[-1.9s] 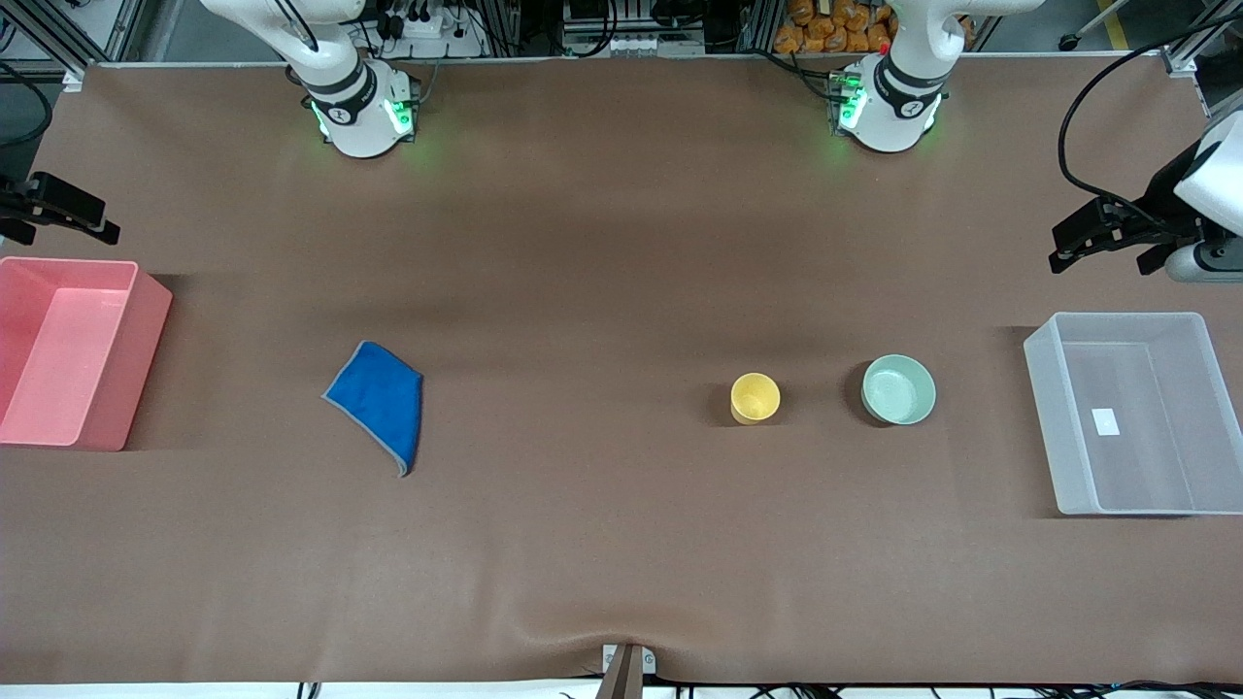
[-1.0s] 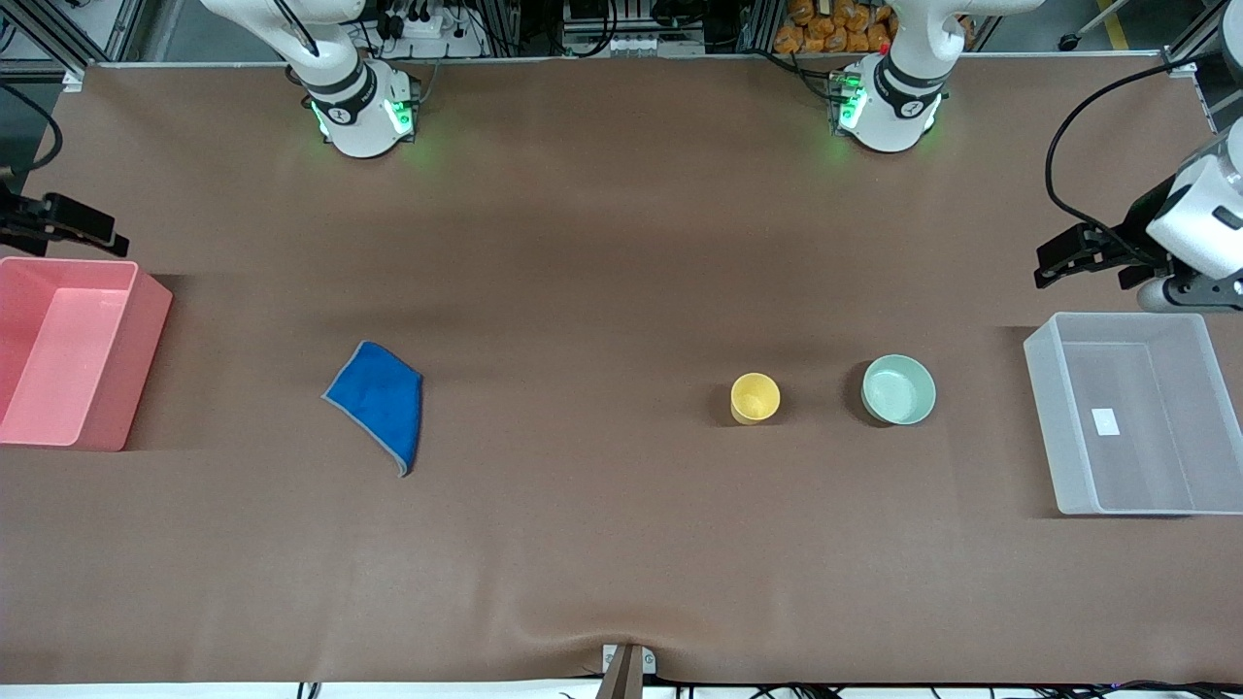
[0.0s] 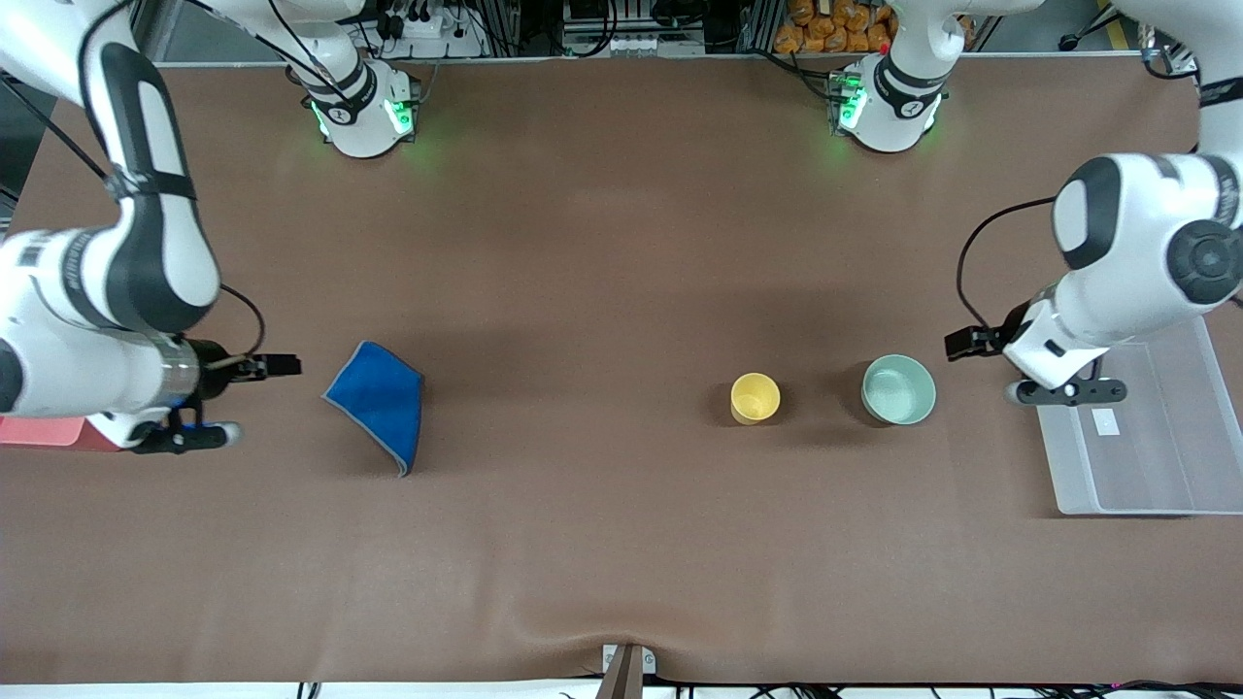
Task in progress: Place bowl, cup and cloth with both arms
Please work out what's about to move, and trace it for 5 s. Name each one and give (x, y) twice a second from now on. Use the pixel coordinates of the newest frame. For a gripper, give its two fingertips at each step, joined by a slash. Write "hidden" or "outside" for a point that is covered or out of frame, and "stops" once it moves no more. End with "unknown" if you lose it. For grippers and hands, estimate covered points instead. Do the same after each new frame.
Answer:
blue cloth: (381, 400) (381, 400) (381, 400) (381, 400) (383, 401) (382, 402) (377, 401) (362, 398) (235, 357) (104, 316) (4, 278)
pale green bowl: (897, 390) (897, 390) (897, 390) (897, 390) (963, 393) (1056, 379) (1138, 360) (1123, 378) (1114, 383) (1105, 387) (1101, 390)
robot's left gripper: (953, 354)/(1013, 353) (926, 376)/(981, 374) (907, 392)/(958, 391) (917, 396)/(936, 396) (980, 396)/(982, 396) (1095, 374)/(1096, 374) (1180, 359)/(1182, 359) (1158, 378)/(1160, 378) (1129, 390)/(1130, 390) (1117, 394)/(1150, 397) (1138, 398)/(1199, 406)
robot's right gripper: (238, 372)/(294, 366) (303, 398)/(355, 385) (322, 414)/(368, 391) (338, 415)/(382, 391) (347, 411)/(390, 387) (368, 401)/(381, 394) (371, 395)/(376, 392) (352, 392)/(358, 389) (263, 378)/(268, 375) (76, 319)/(82, 316) outside

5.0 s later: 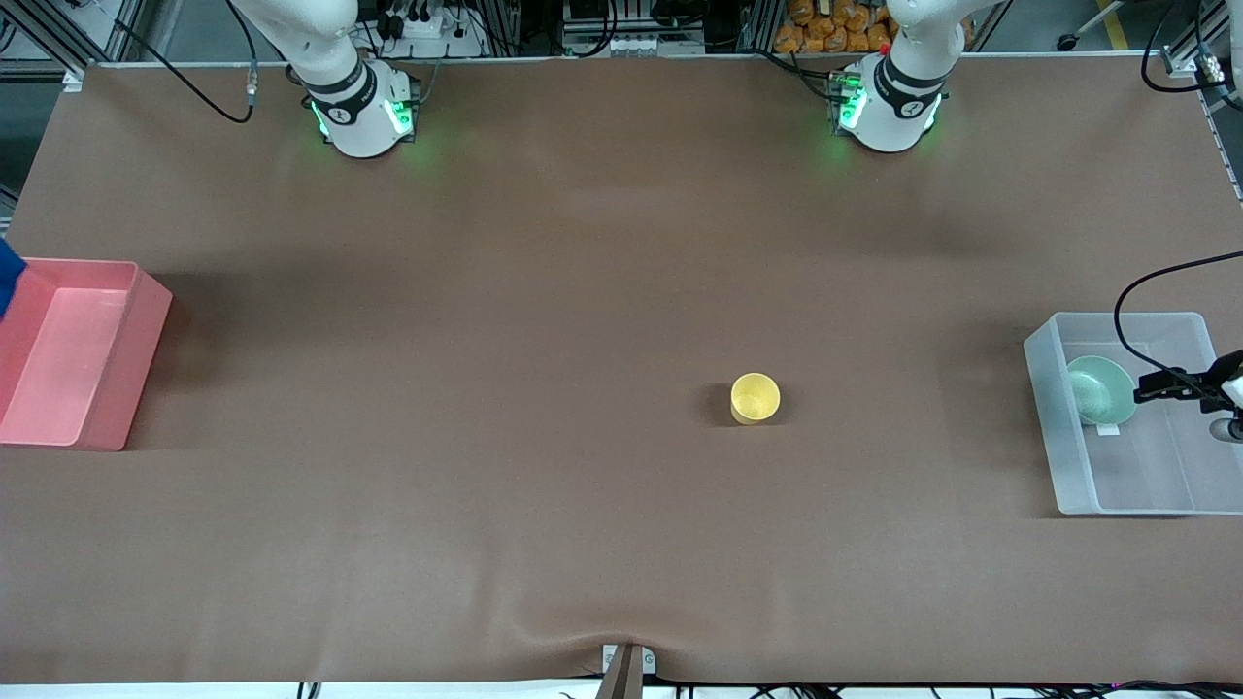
blue cloth: (4, 278) (2, 289) (6, 311) (14, 338) (25, 357) (43, 367) (68, 366) (77, 364) (86, 362) stops
yellow cup: (754, 398) (754, 398) (754, 398) (754, 398) (754, 398) (754, 398) (783, 399) (886, 401) (990, 403) (1081, 409) (1151, 425)
robot's left gripper: (1138, 398)/(1199, 406) (1070, 405)/(1132, 403) (947, 402)/(1007, 396) (836, 387)/(895, 380) (773, 393)/(827, 383) (764, 392)/(810, 383) (765, 394)/(780, 389) (802, 408)/(803, 407) (969, 403)/(971, 403) (1145, 388)/(1147, 388) (1215, 416)/(1217, 416)
robot's right gripper: outside outside outside outside (1, 355)/(8, 353) (31, 364)/(38, 362) (67, 361)/(73, 360) (86, 363)/(92, 362) (95, 365)/(100, 363) (81, 370)/(110, 363) (51, 378)/(99, 365)

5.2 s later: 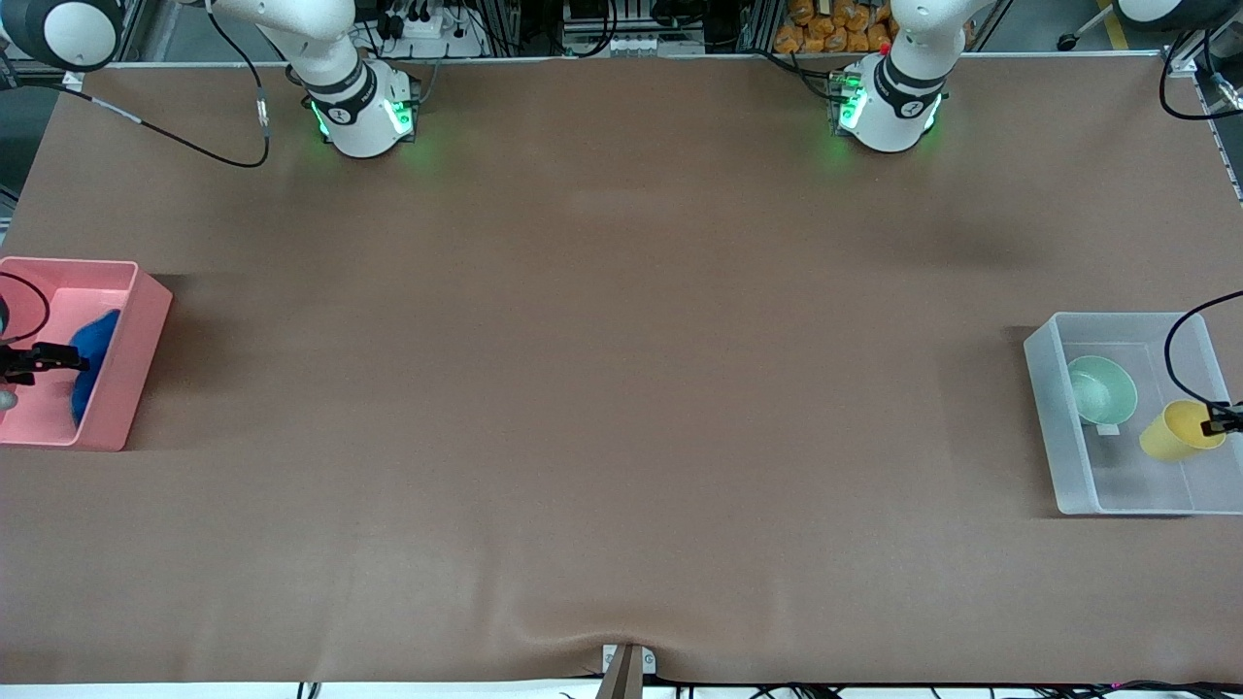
yellow cup: (1179, 431) (1162, 442) stops
robot's left gripper: (1208, 429)/(1210, 429) (1190, 442)/(1191, 442) (1177, 444)/(1189, 445) (1171, 446)/(1228, 448) (1200, 455)/outside (1179, 435)/outside (1105, 429)/(1179, 433) (1090, 399)/(1167, 400) (1084, 310)/(1162, 313) (1078, 277)/(1157, 282) (1107, 303)/(1191, 306)
robot's right gripper: (34, 379)/(85, 365) outside/(52, 349) outside/(38, 342) outside/(40, 332) (17, 338)/(78, 330) (92, 329)/(156, 331) (126, 308)/(193, 314) (81, 252)/(155, 256) (62, 211)/(138, 218) (61, 217)/(137, 223) (52, 216)/(126, 224)

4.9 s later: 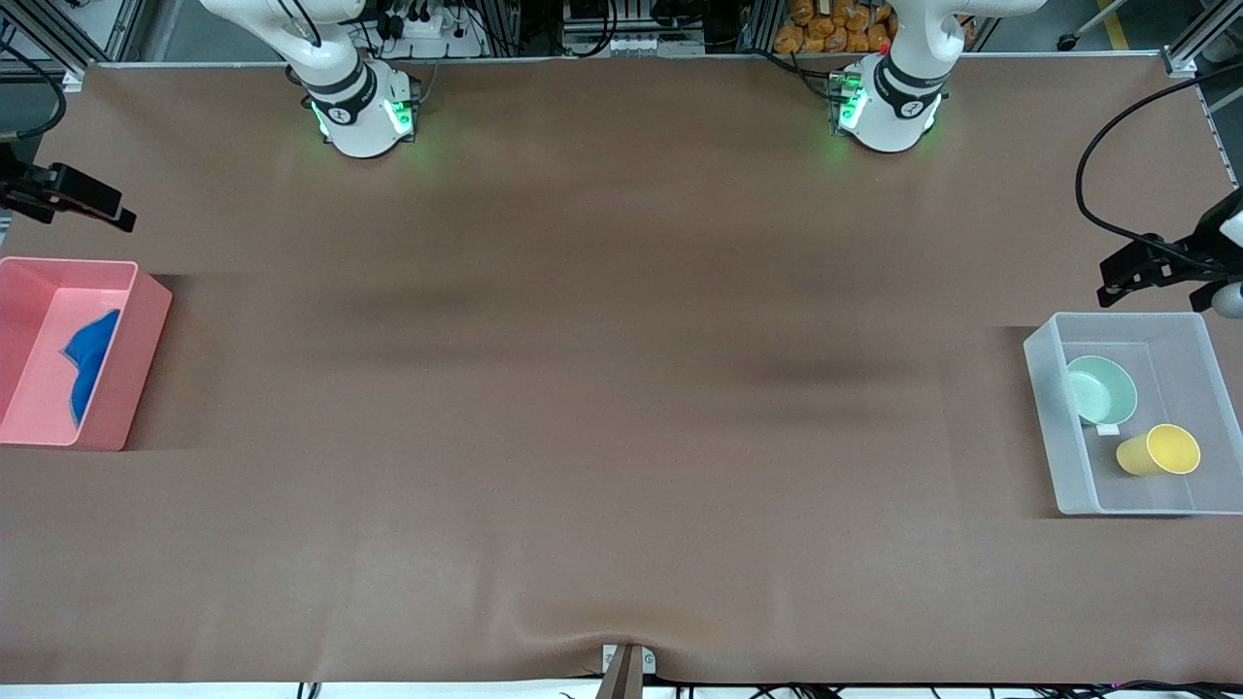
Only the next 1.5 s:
robot's left gripper: (1103, 301)/(1187, 304) (1065, 299)/(1148, 303) stops

